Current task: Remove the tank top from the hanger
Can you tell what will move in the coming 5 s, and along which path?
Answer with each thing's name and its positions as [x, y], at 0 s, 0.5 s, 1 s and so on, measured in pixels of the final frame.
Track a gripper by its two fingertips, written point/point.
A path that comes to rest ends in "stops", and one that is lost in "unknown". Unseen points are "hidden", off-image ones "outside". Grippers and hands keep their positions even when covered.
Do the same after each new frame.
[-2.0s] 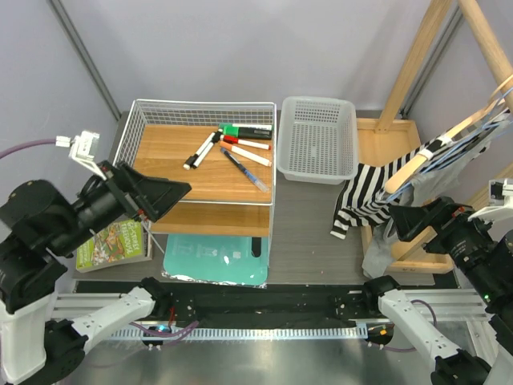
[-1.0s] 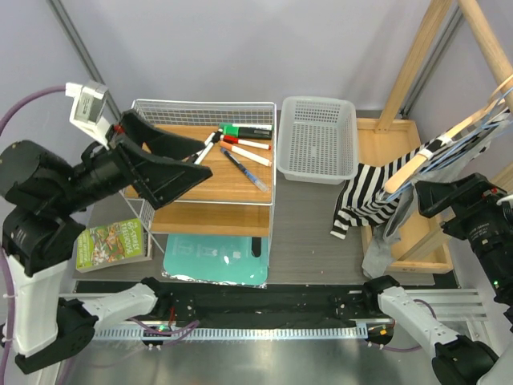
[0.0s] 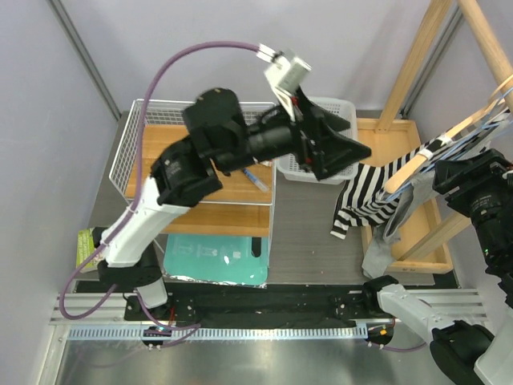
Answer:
black-and-white striped tank top: [383, 186] [383, 186] [383, 186] [383, 186] [387, 186] [394, 185] [401, 180] [401, 179] [398, 186] [396, 195] [394, 201]
beige wooden hanger: [452, 136] [452, 136] [452, 136] [452, 136] [454, 134] [456, 135] [458, 129] [457, 126] [456, 132] [457, 137] [456, 142]
blue wire hanger: [459, 149] [459, 149] [459, 149] [459, 149] [459, 149] [459, 149] [459, 149] [459, 150] [459, 152] [459, 156] [459, 161]
robot's left gripper: [352, 125]/[372, 148] [386, 148]/[412, 172] [398, 151]/[423, 171] [407, 156]/[424, 170] [415, 161]/[423, 166] [417, 162]/[425, 168] [423, 152]/[431, 157] [429, 138]/[437, 143] [426, 139]/[434, 146] [424, 151]/[431, 158] [419, 163]/[426, 169]
robot's right gripper: [438, 159]/[458, 172] [468, 166]/[487, 179] [456, 174]/[476, 186] [457, 183]/[477, 194] [460, 188]/[480, 199] [464, 190]/[484, 201] [511, 202]/outside outside [469, 181]/[489, 199] [440, 142]/[460, 164] [433, 127]/[448, 145]

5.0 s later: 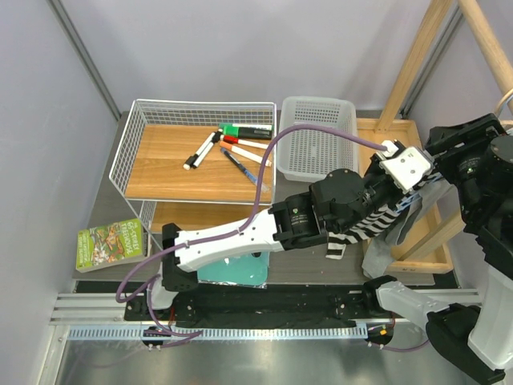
black-and-white striped tank top: [394, 201] [394, 200] [394, 198] [378, 176] [353, 179] [345, 174] [341, 177] [335, 174] [325, 171] [317, 158] [318, 151]
beige wooden hanger: [456, 142] [454, 139] [452, 129] [400, 107] [370, 116] [362, 131] [360, 133] [358, 129] [352, 122] [350, 107] [345, 108]
robot's left gripper: [419, 162]/[426, 169] [417, 166]/[423, 173] [413, 158]/[420, 164] [382, 159]/[410, 192] [330, 152]/[357, 183] [366, 121]/[401, 145] [340, 103]/[370, 110] [339, 104]/[357, 103] [340, 99]/[355, 96] [354, 94]/[357, 94] [362, 96]/[362, 96]
robot's right gripper: [434, 127]/[449, 146] [428, 134]/[433, 140] [423, 121]/[426, 126] [381, 98]/[383, 101] [352, 110]/[354, 112] [347, 143]/[349, 143] [344, 146]/[345, 147] [344, 144]/[345, 144] [341, 144]/[342, 143] [334, 148]/[335, 147] [340, 145]/[343, 144]

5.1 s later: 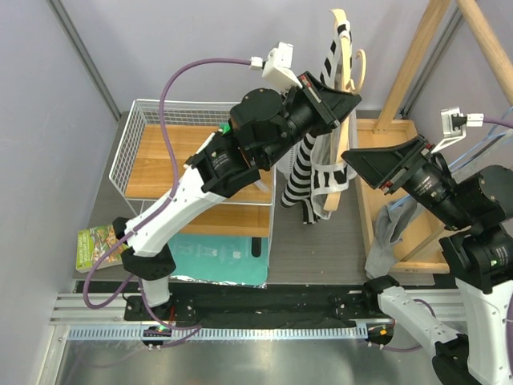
black-and-white striped tank top: [319, 150] [317, 149] [318, 149] [323, 150] [324, 150] [324, 155] [323, 165] [320, 177] [316, 188] [313, 195] [314, 202]
beige wooden hanger: [344, 110] [340, 116] [337, 117] [340, 122] [342, 123] [343, 121] [347, 117] [337, 127] [326, 140] [325, 149] [325, 158]
robot's left gripper: [358, 96]/[358, 96] [354, 103]/[354, 103] [353, 103]/[353, 103] [357, 109]/[357, 109] [358, 110]/[358, 110] [357, 111]/[357, 111] [360, 113]/[360, 113] [360, 119]/[360, 119] [339, 131]/[339, 131] [343, 139]/[343, 139] [343, 150]/[343, 150]
robot's right gripper: [344, 149]/[348, 147] [351, 159]/[366, 153] [350, 167]/[365, 156] [341, 153]/[347, 153] [336, 153]/[340, 154] [335, 159]/[335, 159] [340, 190]/[340, 190] [337, 192]/[337, 192] [338, 161]/[347, 160] [339, 164]/[352, 151] [336, 151]/[348, 140]

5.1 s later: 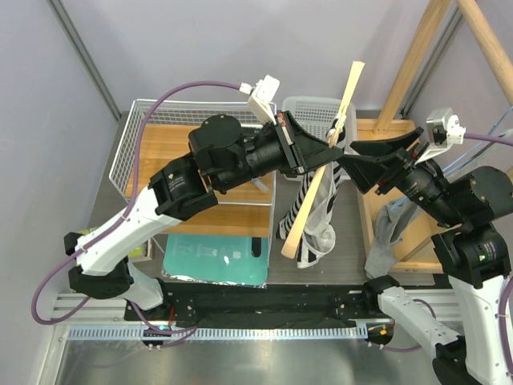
black-and-white striped tank top: [314, 203] [323, 185] [332, 165] [337, 122] [334, 91] [319, 89] [305, 87] [315, 134] [319, 147] stops
beige wooden hanger: [325, 160] [322, 164] [319, 168] [310, 148] [299, 133] [295, 134] [295, 136] [296, 132] [297, 128] [312, 126] [332, 121]
robot's left gripper: [342, 151]/[342, 151] [343, 155]/[343, 155] [337, 158]/[337, 158] [319, 157]/[319, 157] [300, 157]/[300, 157] [292, 166]/[292, 166] [293, 167]/[293, 167] [294, 168]/[294, 168] [301, 151]/[301, 151] [318, 142]/[318, 142] [346, 130]/[346, 130]
robot's right gripper: [338, 152]/[351, 140] [336, 139]/[341, 135] [365, 87]/[365, 87] [367, 48]/[367, 48] outside outside [325, 19]/[325, 19] [321, 94]/[322, 94] [309, 105]/[334, 109] [332, 154]/[356, 155] [334, 216]/[343, 197]

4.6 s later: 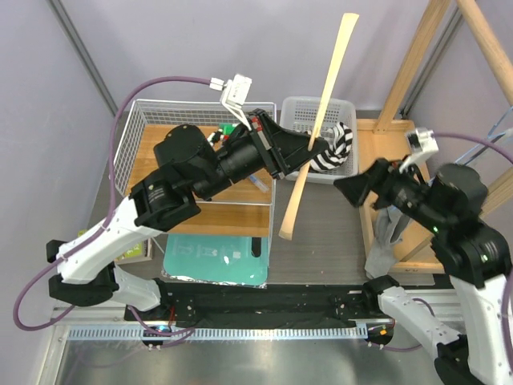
beige wooden hanger: [319, 125] [338, 119] [346, 117] [355, 125] [363, 117] [374, 82] [401, 52] [419, 45] [430, 47] [432, 53] [430, 60]
robot's left gripper: [326, 140]/[326, 140] [353, 125]/[353, 125] [358, 121]/[358, 121] [351, 126]/[360, 125] [306, 118]/[320, 119] [273, 134]/[277, 145] [237, 151]/[240, 164] [230, 158]/[233, 171] [234, 162]/[238, 175] stops
robot's right gripper: [335, 179]/[356, 176] [328, 210]/[334, 193] [322, 197]/[325, 188] [321, 188]/[321, 187] [327, 152]/[327, 152] [327, 92]/[327, 93] [345, 45]/[345, 46] [367, 27]/[367, 28] [381, 27]/[382, 28] [383, 31]/[383, 32] [372, 25]/[376, 56]

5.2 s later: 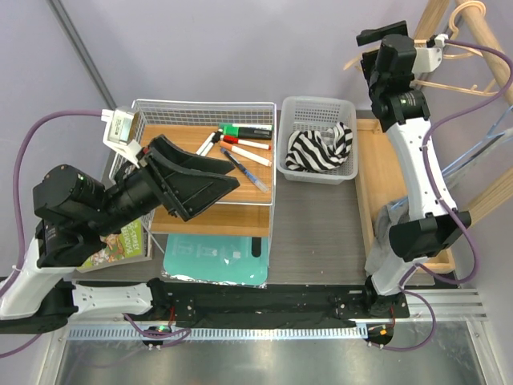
beige wooden hanger: [429, 62] [426, 67] [429, 72] stops
grey tank top: [412, 205] [412, 205] [412, 205] [412, 205] [412, 205] [412, 205] [412, 205] [416, 203] [423, 204] [414, 212] [374, 210]
blue wire hanger: [460, 162] [460, 162] [460, 162] [460, 162] [460, 162] [460, 162] [460, 162] [463, 152] [467, 151] [446, 155] [390, 148]
robot's left gripper: [238, 165]/[243, 178] [256, 169]/[263, 181] [296, 179]/[304, 190] [355, 216]/[369, 238] [388, 201]/[413, 226] [387, 189]/[410, 208] [411, 195]/[420, 203] [418, 193]/[418, 193] [419, 179]/[419, 179] [388, 188]/[388, 188] [323, 187]/[323, 187]
robot's right gripper: [365, 33]/[373, 65] [347, 64]/[368, 91] [351, 101]/[377, 120] [371, 130]/[395, 142] [424, 152]/[449, 165] [461, 175]/[482, 186] [454, 193]/[473, 201] [453, 195]/[473, 203] [454, 199]/[473, 207] [449, 198]/[469, 206] [385, 167]/[400, 171]

